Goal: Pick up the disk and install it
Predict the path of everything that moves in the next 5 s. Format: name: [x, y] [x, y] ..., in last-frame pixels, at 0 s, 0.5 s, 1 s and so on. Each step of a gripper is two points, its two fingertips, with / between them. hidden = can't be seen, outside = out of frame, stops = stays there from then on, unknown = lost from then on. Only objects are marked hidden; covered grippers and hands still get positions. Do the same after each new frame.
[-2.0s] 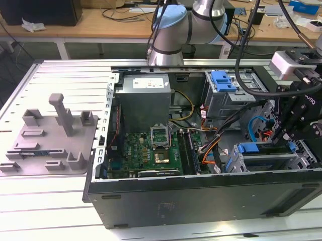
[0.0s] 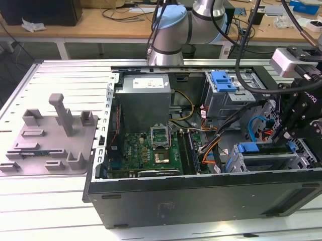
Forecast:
gripper: [276, 139]/[277, 142] [276, 139]/[277, 142] [276, 139]/[277, 142] [275, 140]/[277, 142] [275, 141]/[276, 143] [274, 142]/[275, 144] [274, 138]/[278, 144] [279, 129]/[285, 139] [282, 124]/[289, 134] stops

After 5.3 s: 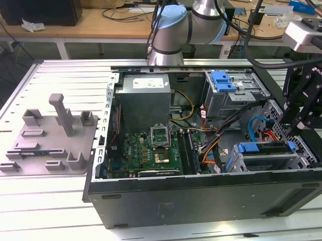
gripper: [282, 123]/[289, 134] [282, 123]/[289, 134] [282, 123]/[289, 134] [281, 121]/[289, 130] [266, 119]/[272, 127] [268, 123]/[269, 124] [268, 124]/[270, 126] [270, 128]/[272, 130] [271, 130]/[273, 132] [273, 132]/[275, 134] [274, 134]/[275, 136]

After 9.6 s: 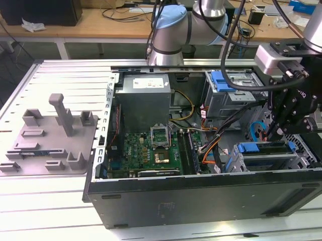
gripper: [270, 135]/[271, 138] [270, 135]/[272, 138] [270, 136]/[271, 138] [270, 137]/[271, 139] [270, 137]/[271, 140] [269, 138]/[271, 141] [269, 139]/[270, 141] [268, 140]/[270, 142] stops

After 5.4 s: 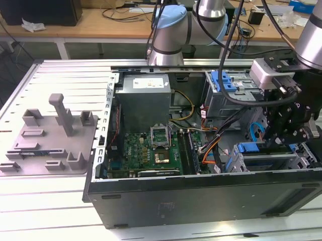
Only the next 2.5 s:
gripper: [266, 140]/[269, 145] [267, 137]/[271, 145] [269, 132]/[274, 140] [268, 132]/[273, 139] [271, 133]/[271, 133] [271, 133]/[272, 133]

